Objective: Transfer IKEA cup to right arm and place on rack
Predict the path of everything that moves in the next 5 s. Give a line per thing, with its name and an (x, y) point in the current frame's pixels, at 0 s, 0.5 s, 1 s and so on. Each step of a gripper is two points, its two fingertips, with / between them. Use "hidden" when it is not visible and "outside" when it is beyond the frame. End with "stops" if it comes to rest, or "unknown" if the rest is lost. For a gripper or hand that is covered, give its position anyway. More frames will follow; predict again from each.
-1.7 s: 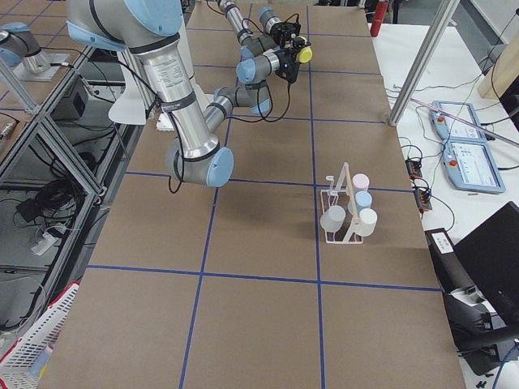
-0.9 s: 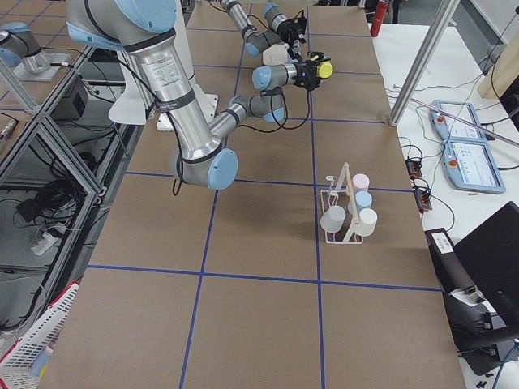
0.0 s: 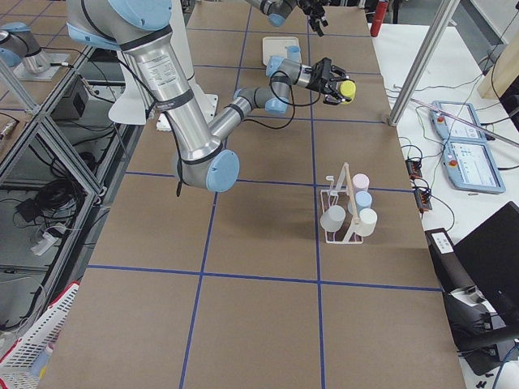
yellow cup: (346, 91) (347, 114) (349, 138) (349, 159) (348, 164) (345, 170) (343, 176) (341, 180) (339, 183) stops
robot's left gripper: (321, 37)/(325, 27) (320, 23)/(323, 18) (317, 15)/(319, 12) (315, 15)/(317, 13) (312, 17)/(313, 17) (310, 15)/(310, 18) stops
robot's right gripper: (353, 84)/(350, 100) (358, 106)/(356, 119) (361, 132)/(359, 143) (358, 152)/(356, 163) (357, 157)/(355, 168) (355, 162)/(353, 173) (352, 170)/(350, 180) (351, 174)/(348, 185) (348, 180)/(345, 190) stops

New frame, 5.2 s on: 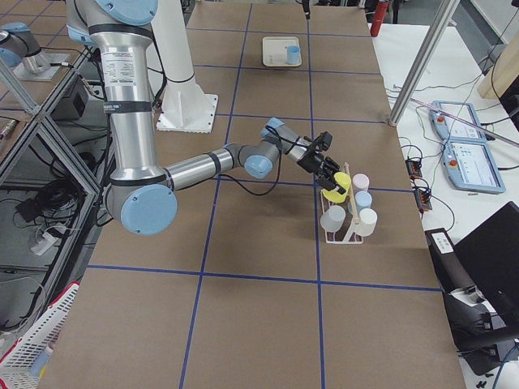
yellow cup: (337, 187) (334, 198) stops
light blue cup: (293, 54) (293, 54) (293, 54) (293, 54) (293, 54) (293, 54) (293, 54) (293, 54) (293, 53) (293, 53) (297, 40)
robot's left gripper: (308, 15)/(307, 19) (308, 15)/(307, 19) (307, 16)/(306, 20) (301, 20)/(301, 25) (295, 29)/(296, 36) (294, 34)/(294, 41) (293, 38)/(293, 46) (293, 42)/(292, 50) (293, 47)/(293, 52) (293, 49)/(293, 49) (295, 36)/(295, 36)
robot's right gripper: (346, 182)/(344, 192) (345, 178)/(342, 192) (346, 160)/(344, 175) (346, 131)/(341, 151) (343, 104)/(339, 130) (334, 90)/(330, 117) (329, 88)/(325, 114) (328, 89)/(324, 115) (328, 90)/(324, 115) (326, 90)/(323, 115) (324, 86)/(320, 111)

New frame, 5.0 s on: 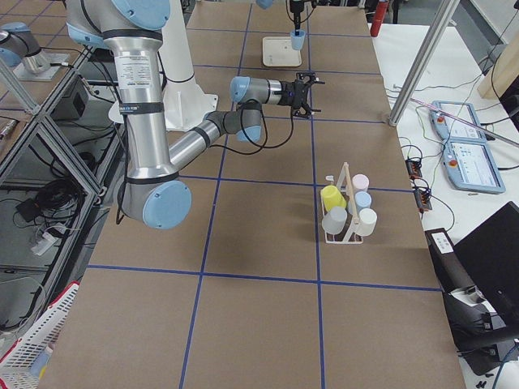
light blue cup: (298, 40) (309, 34) (315, 30) (321, 26) (318, 31) (322, 31) (327, 30) (325, 34) (321, 38) (316, 44) (312, 48)
robot's left gripper: (296, 36)/(296, 36) (306, 29)/(306, 30) (314, 28)/(314, 28) (318, 27)/(318, 27) (313, 36)/(314, 35) (313, 37)/(313, 36) (322, 38)/(323, 38) (319, 43)/(319, 43) (317, 44)/(317, 44) (311, 52)/(311, 52) (307, 55)/(307, 55)
robot's right gripper: (324, 86)/(320, 111) (322, 70)/(316, 93) (318, 56)/(311, 79) (309, 45)/(302, 66) (302, 44)/(295, 64) (302, 44)/(295, 64) (303, 42)/(296, 62) (304, 44)/(297, 64) stops

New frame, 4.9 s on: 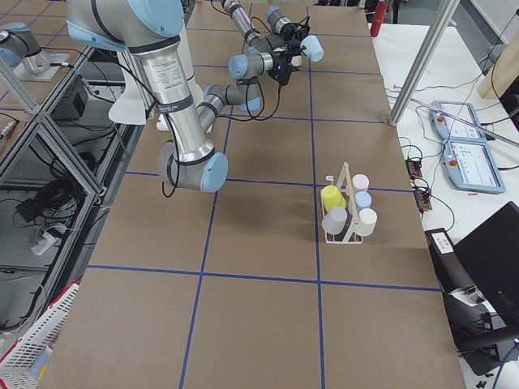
light blue cup: (312, 48) (310, 50) (308, 52) (305, 54) (301, 57) (297, 60) (296, 60) (297, 60) (297, 61) (303, 62) (311, 66)
robot's left gripper: (307, 55)/(308, 55) (304, 57)/(304, 57) (302, 59)/(302, 58) (300, 61)/(300, 60) (297, 63)/(297, 62) (291, 65)/(291, 65) (290, 65)/(290, 65) (289, 63)/(289, 62) (287, 67)/(292, 52) (289, 65)/(295, 46) (304, 59)/(308, 41)
robot's right gripper: (305, 48)/(298, 68) (305, 48)/(298, 68) (305, 49)/(298, 68) (305, 50)/(298, 69) (305, 50)/(298, 69) (305, 50)/(298, 70) (305, 50)/(298, 70) (305, 53)/(300, 67) (305, 54)/(300, 67) (308, 53)/(304, 67) (320, 57)/(316, 73)

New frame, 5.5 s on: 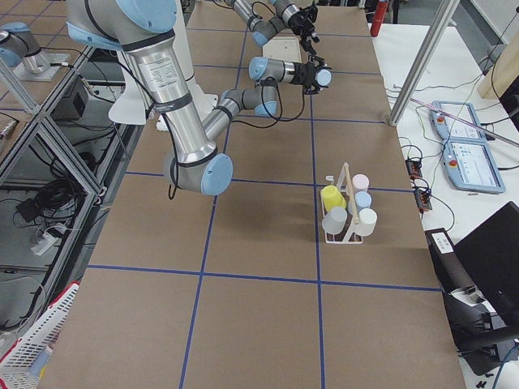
light blue cup: (322, 77) (333, 87) (340, 100) (340, 123) (340, 146) (338, 151) (336, 157) (334, 162) (333, 165) (332, 167) (331, 169)
robot's left gripper: (314, 55)/(317, 43) (317, 40)/(319, 37) (317, 28)/(318, 31) (314, 21)/(314, 28) stops
robot's right gripper: (330, 69)/(327, 86) (341, 81)/(338, 97) (353, 95)/(349, 109) (355, 124)/(350, 135) (353, 141)/(348, 151) (353, 147)/(347, 156) (352, 152)/(346, 160) (348, 160)/(343, 168) (346, 164)/(341, 172) stops

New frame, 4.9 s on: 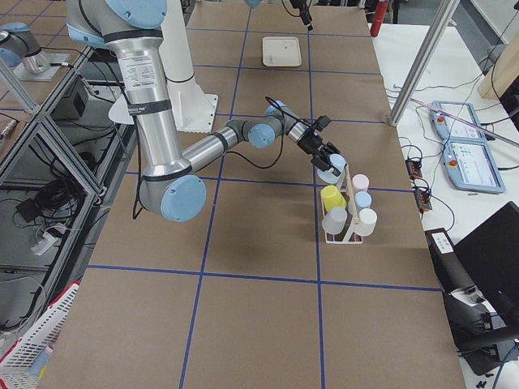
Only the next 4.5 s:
light blue cup: (331, 169) (331, 169) (331, 169) (330, 171) (329, 174) (328, 179) stops
robot's left gripper: (310, 22)/(310, 30) (310, 22)/(310, 30) (310, 22)/(310, 30) (310, 22)/(310, 30) (310, 22)/(310, 30) (310, 21)/(311, 29) (313, 13)/(313, 22) outside/(315, 6) outside/(307, 1) outside
robot's right gripper: (345, 167)/(339, 175) (344, 167)/(339, 175) (344, 167)/(339, 175) (344, 168)/(339, 176) (343, 165)/(337, 175) (345, 154)/(338, 164) (348, 133)/(342, 146) (353, 144)/(351, 156) (341, 172)/(346, 189) (324, 187)/(332, 210)

